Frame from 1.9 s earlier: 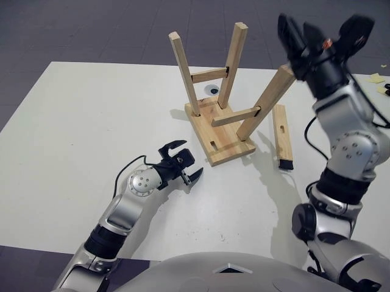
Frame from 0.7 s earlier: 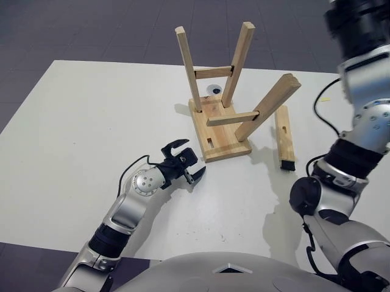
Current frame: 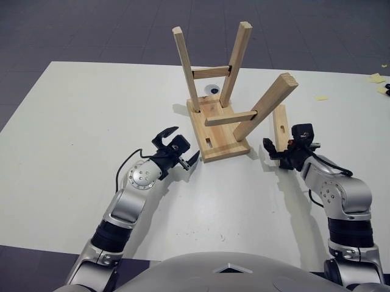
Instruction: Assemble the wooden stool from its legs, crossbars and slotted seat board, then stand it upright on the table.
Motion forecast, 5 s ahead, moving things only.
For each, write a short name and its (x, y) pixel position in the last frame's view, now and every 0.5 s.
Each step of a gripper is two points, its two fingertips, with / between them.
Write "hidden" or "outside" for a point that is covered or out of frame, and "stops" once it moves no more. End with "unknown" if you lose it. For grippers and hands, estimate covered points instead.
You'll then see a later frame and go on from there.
wooden stool assembly: (227, 105) (227, 105) (227, 105) (227, 105) (227, 105) (227, 105) (227, 105) (227, 105) (227, 105) (215, 106) (206, 108)
wooden leg with black tenon: (283, 136) (283, 136) (274, 123) (311, 36) (270, 6) (240, 11) (231, 14) (214, 18) (132, 6) (117, 16) (119, 31)
left gripper: (179, 127)/(200, 150) (178, 130)/(199, 153) (151, 92)/(182, 113) (136, 23)/(175, 31) outside outside outside outside outside (87, 0)/(105, 0) (88, 0)/(104, 0)
right gripper: (264, 138)/(294, 136) (272, 146)/(291, 144) (270, 136)/(286, 134) (294, 63)/(317, 61) (258, 22)/(289, 10) (237, 52)/(263, 37) (229, 61)/(253, 45) (221, 69)/(246, 49) outside (230, 97)/(258, 91) (231, 102)/(254, 90)

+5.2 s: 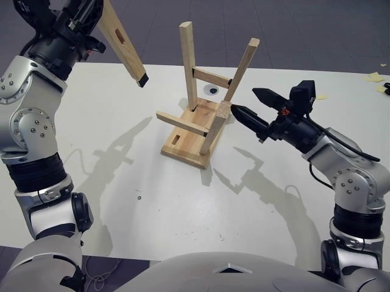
wooden stool assembly: (204, 108) (205, 108) (205, 108) (214, 104) (220, 101) (220, 105) stops
wooden leg with black tenon: (119, 36) (124, 37) (143, 51) (152, 66) (160, 80) (160, 89) (160, 90) (163, 91) (165, 92) (167, 94) (167, 95)
left gripper: (89, 0)/(103, 0) (96, 0)/(110, 0) (120, 17)/(138, 19) (132, 36)/(147, 37) (141, 54)/(155, 55) (141, 66)/(155, 66) (141, 66)/(154, 66) (144, 67)/(157, 67) (147, 67)/(161, 68) (149, 69)/(163, 71) (150, 71)/(164, 74)
right gripper: (231, 105)/(252, 89) (210, 117)/(227, 95) (211, 120)/(227, 104) (218, 119)/(236, 106) (223, 117)/(242, 107) (221, 115)/(239, 106) (219, 128)/(235, 117) (217, 129)/(237, 116) (216, 129)/(239, 115) (216, 128)/(241, 114) (217, 125)/(242, 112)

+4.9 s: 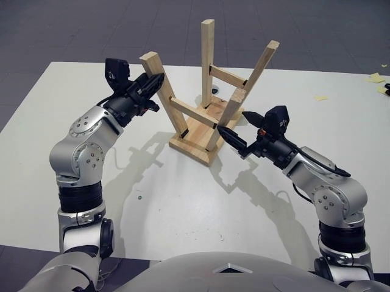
wooden stool assembly: (218, 105) (218, 103) (222, 104) (232, 109) (262, 128) (262, 128) (267, 129) (269, 130) (272, 133) (270, 130) (269, 130)
wooden leg with black tenon: (167, 95) (168, 95) (174, 95) (182, 97) (206, 108) (206, 109) (209, 110) (212, 114) (214, 117) (210, 111) (209, 111)
left gripper: (150, 71)/(164, 74) (152, 72)/(166, 75) (160, 74)/(174, 77) (171, 74)/(184, 79) (199, 84)/(211, 92) (198, 85)/(210, 93) (203, 88)/(215, 97) (206, 93)/(218, 102) (206, 99)/(219, 107) (196, 85)/(213, 94) (195, 29)/(225, 34)
right gripper: (217, 126)/(242, 113) (216, 120)/(243, 108) (222, 88)/(245, 75) outside (208, 73)/(228, 58) (209, 105)/(228, 84) (234, 94)/(256, 79) (263, 41)/(290, 37) (249, 47)/(276, 47) (244, 52)/(271, 53) (240, 56)/(267, 57)

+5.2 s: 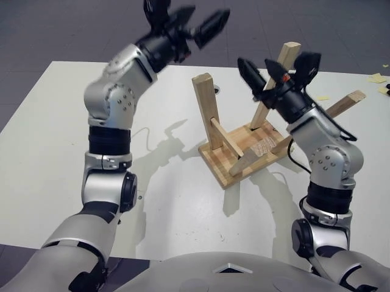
wooden stool assembly: (269, 130) (272, 131) (274, 132) (278, 133) (281, 134) (282, 134) (282, 134) (282, 134) (283, 135) (281, 131) (280, 128)
wooden leg with black tenon: (209, 111) (214, 117) (217, 120) (219, 119) (220, 116) (221, 113) (221, 113) (221, 113) (222, 114) (224, 113) (226, 111)
left gripper: (195, 6)/(230, 10) (202, 52)/(231, 54) (160, 22)/(184, 15) (152, 43)/(177, 31) (165, 51)/(195, 42) (180, 41)/(215, 37) (204, 4)/(241, 3) (231, 17)/(266, 16) (238, 27)/(270, 31) (190, 27)/(222, 23) (158, 38)/(190, 28)
right gripper: (239, 58)/(265, 59) (254, 64)/(277, 71) (272, 65)/(294, 71) (254, 111)/(268, 87) (267, 61)/(284, 45) (284, 18)/(297, 15) (271, 99)/(255, 79) (242, 135)/(233, 99) (227, 155)/(221, 109) outside outside

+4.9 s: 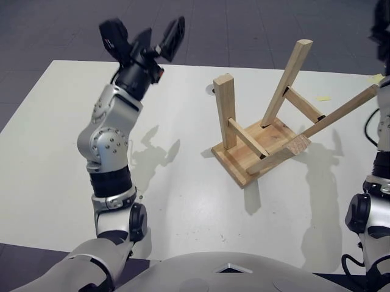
wooden stool assembly: (280, 128) (268, 128) (243, 127) (233, 128) (233, 128) (241, 124) (235, 120) (233, 119) (233, 119) (232, 119) (227, 118)
wooden leg with black tenon: (226, 111) (214, 112) (186, 112) (172, 110) (172, 110) (183, 102) (195, 85) (197, 82) (197, 82) (196, 83) (188, 96)
left gripper: (151, 27)/(183, 16) (148, 52)/(179, 43) (112, 48)/(142, 38) (122, 80)/(148, 83) (159, 146)/(169, 172) (190, 131)/(207, 159) (186, 121)/(206, 144) (182, 125)/(190, 154) (187, 128)/(191, 153) (189, 131)/(193, 144) (188, 123)/(192, 129)
right gripper: outside outside (296, 59)/(330, 62) (286, 80)/(311, 80) (276, 154)/(289, 137) (252, 166)/(268, 146) (245, 167)/(261, 146) (246, 160)/(258, 138) (241, 160)/(249, 135) (242, 159)/(251, 141) (244, 146)/(251, 138)

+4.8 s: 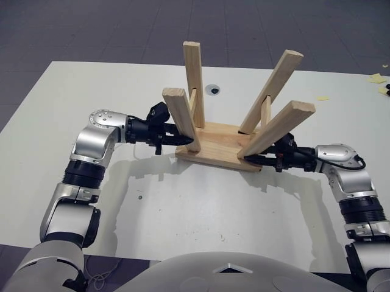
wooden stool assembly: (232, 120) (219, 114) (211, 118) (211, 118) (211, 118) (211, 117) (216, 85) (220, 52) (231, 74) (241, 77) (241, 77)
wooden leg with black tenon: (194, 85) (179, 112) (177, 108) (177, 108) (177, 108) (180, 108) (182, 77) (184, 46) (199, 70) (200, 73) (200, 73)
left gripper: (190, 132)/(194, 141) (185, 109)/(189, 112) (142, 60)/(155, 64) (155, 128)/(166, 156) (165, 130)/(172, 152) (168, 134)/(172, 144) (166, 88)/(171, 89) (164, 43)/(169, 34) (148, 28)/(153, 9) (91, 10)/(103, 5) (89, 49)/(94, 24)
right gripper: (244, 158)/(251, 147) (244, 128)/(250, 126) (268, 98)/(283, 99) (250, 161)/(262, 134) (236, 162)/(249, 142) (238, 157)/(246, 147) (255, 106)/(261, 107) (272, 55)/(275, 67) (292, 41)/(287, 67) (321, 60)/(333, 65) (307, 80)/(338, 94)

